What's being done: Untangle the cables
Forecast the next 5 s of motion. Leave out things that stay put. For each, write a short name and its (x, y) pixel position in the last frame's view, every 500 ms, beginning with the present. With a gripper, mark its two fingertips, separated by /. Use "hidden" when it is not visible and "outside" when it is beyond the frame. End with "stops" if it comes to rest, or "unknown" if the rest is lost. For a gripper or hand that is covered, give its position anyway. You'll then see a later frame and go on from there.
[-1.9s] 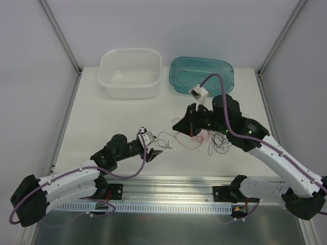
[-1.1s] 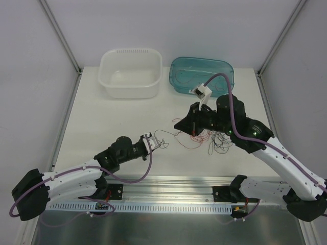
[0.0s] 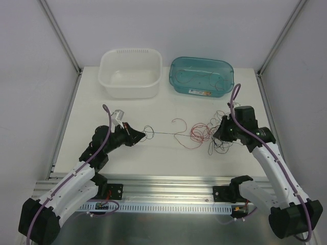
short black cable: (160, 133) (157, 134) (156, 137) (154, 138) (153, 137) (151, 137) (152, 137) (155, 138) (125, 116) (134, 98) (139, 56)
robot's left gripper: (144, 133)/(144, 133) (150, 134)/(150, 134) (150, 136)/(151, 137) (150, 137)/(150, 137) (149, 137)/(149, 137) (149, 137)/(149, 137) (144, 136)/(145, 137) (141, 138)/(141, 138) (123, 123)/(123, 123) (121, 103)/(122, 103) (125, 59)/(125, 60)
robot's right gripper: (215, 135)/(215, 135) (191, 144)/(197, 142) (165, 132)/(170, 130) (155, 136)/(158, 135) (159, 134)/(162, 133) (156, 135)/(158, 135) (165, 133)/(165, 133) (172, 131)/(172, 131) (181, 127)/(181, 127) (180, 139)/(189, 134) (189, 143)/(203, 135)

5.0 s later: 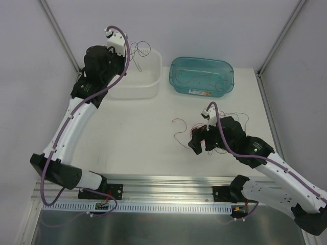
short black cable: (139, 53) (137, 78) (141, 78) stops
thin red cable: (203, 130) (203, 130) (203, 130) (203, 130) (193, 132) (187, 127) (191, 129) (184, 132) (182, 134) (186, 134) (206, 130)
thin red cable: (190, 134) (190, 134) (190, 134) (190, 134) (179, 138) (176, 135) (186, 136) (177, 141) (174, 144) (173, 144) (164, 143)
thin red cable: (199, 133) (199, 133) (199, 133) (199, 133) (187, 136) (180, 129) (184, 130) (174, 134) (172, 136) (169, 130) (144, 125)
robot's left gripper: (125, 58)/(126, 58) (120, 68)/(134, 73) (115, 84)/(133, 88) (116, 126)/(132, 129) (117, 126)/(133, 129) (121, 127)/(136, 131) (126, 126)/(140, 131) (146, 123)/(157, 134) (158, 123)/(165, 128) (161, 124)/(162, 125) (119, 115)/(119, 115)
robot's right gripper: (189, 143)/(204, 135) (193, 145)/(210, 137) (203, 136)/(220, 134) (195, 140)/(204, 139) (172, 140)/(172, 140) (177, 109)/(177, 109) (182, 114)/(182, 114) (168, 128)/(168, 128) (168, 135)/(168, 135) (174, 135)/(174, 135) (215, 127)/(215, 127)

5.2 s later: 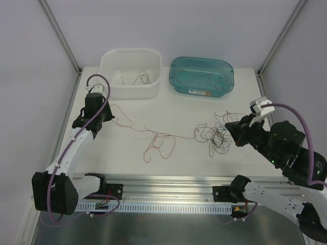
thin red cable: (217, 128) (255, 120) (225, 118) (215, 83) (213, 66) (204, 72) (200, 79) stops
thin red cable: (159, 143) (154, 141) (155, 141) (155, 141) (155, 141) (155, 141) (155, 141) (155, 141) (155, 141) (159, 141) (169, 134)
thin red cable: (129, 123) (123, 128) (125, 130) (127, 131) (127, 131) (127, 131) (127, 131) (127, 131) (127, 131) (129, 130) (142, 130)
robot's left gripper: (110, 112)/(111, 112) (99, 124)/(99, 124) (105, 117)/(117, 116) (110, 117)/(126, 118) (110, 117)/(126, 118) (110, 118)/(127, 118) (110, 118)/(127, 118) (111, 119)/(127, 119) (112, 121)/(128, 120) (112, 122)/(128, 121) (116, 122)/(131, 122)
robot's right gripper: (227, 123)/(227, 123) (257, 110)/(257, 110) (229, 100)/(229, 100) (211, 59)/(211, 59) (212, 31)/(212, 31) (200, 51)/(201, 51) (195, 69)/(209, 71) (173, 113)/(186, 111) (166, 135)/(173, 134) (169, 137)/(169, 137) (179, 113)/(179, 113)

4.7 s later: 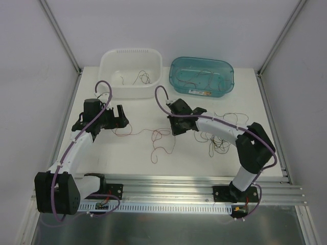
thin red cable: (161, 141) (173, 129) (176, 133) (175, 133) (208, 106) (214, 107) (210, 96) (205, 67) (207, 78) stops
thin red cable: (131, 130) (149, 131) (157, 133) (155, 135) (130, 129) (120, 133) (117, 135) (121, 135) (125, 137) (129, 137) (147, 136)
robot's left gripper: (113, 122)/(128, 121) (126, 123)/(140, 126) (152, 130)/(159, 140) (159, 136)/(159, 137) (127, 114)/(127, 114) (119, 120)/(119, 120) (127, 122)/(127, 122) (130, 124)/(131, 124) (134, 125)/(134, 125) (137, 124)/(137, 124) (147, 125)/(147, 125)
robot's right gripper: (174, 133)/(174, 133) (184, 112)/(184, 112) (183, 118)/(183, 118) (182, 121)/(182, 121) (224, 112)/(224, 112) (230, 110)/(230, 110) (222, 88)/(222, 88) (219, 52)/(219, 52) (205, 68)/(220, 63) (190, 86)/(207, 82) (162, 139)/(174, 132)

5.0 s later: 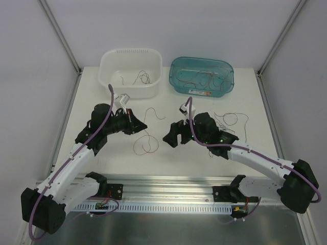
tangle of black cables: (221, 135) (221, 135) (221, 135) (221, 135) (221, 135) (221, 135) (221, 135) (221, 135) (219, 136) (208, 138) (192, 141)
thin red cable: (147, 136) (151, 137) (155, 135) (170, 129) (196, 100) (200, 65) (197, 76) stops
robot's left gripper: (147, 125)/(147, 125) (151, 123)/(151, 123) (150, 120)/(150, 120) (139, 114)/(153, 115) (119, 111)/(138, 116) (115, 121)/(133, 128) (115, 121)/(133, 129) (116, 122)/(133, 129) (117, 122)/(135, 130) (117, 122)/(135, 130) (121, 124)/(138, 132)
robot's right gripper: (163, 138)/(175, 131) (150, 145)/(160, 136) (155, 144)/(155, 144) (171, 135)/(171, 135) (203, 96)/(203, 96) (209, 68)/(209, 68) (205, 76)/(213, 69) (211, 83)/(225, 78) (215, 130)/(230, 130) (196, 145)/(203, 146) (169, 139)/(179, 137)

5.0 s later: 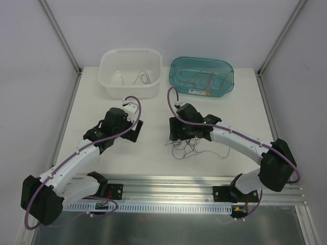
tangle of black cables: (190, 141) (190, 141) (190, 141) (190, 141) (187, 133) (184, 129) (226, 124) (177, 132) (170, 141) (169, 143) (166, 135)
robot's left gripper: (122, 124)/(138, 132) (146, 133)/(160, 142) (168, 134)/(178, 142) (177, 143)/(177, 144) (157, 125)/(158, 125) (129, 110)/(132, 111) (122, 126)/(131, 127) (151, 125)/(162, 132) (160, 122)/(170, 134) (174, 130)/(175, 131) (164, 112)/(164, 112)
robot's right gripper: (171, 138)/(181, 136) (199, 134)/(209, 136) (197, 133)/(205, 138) (197, 139)/(198, 140) (216, 126)/(216, 126) (232, 111)/(232, 111) (224, 81)/(224, 81) (205, 90)/(205, 90) (179, 117)/(179, 117) (176, 116)/(176, 116) (184, 129)/(194, 126)

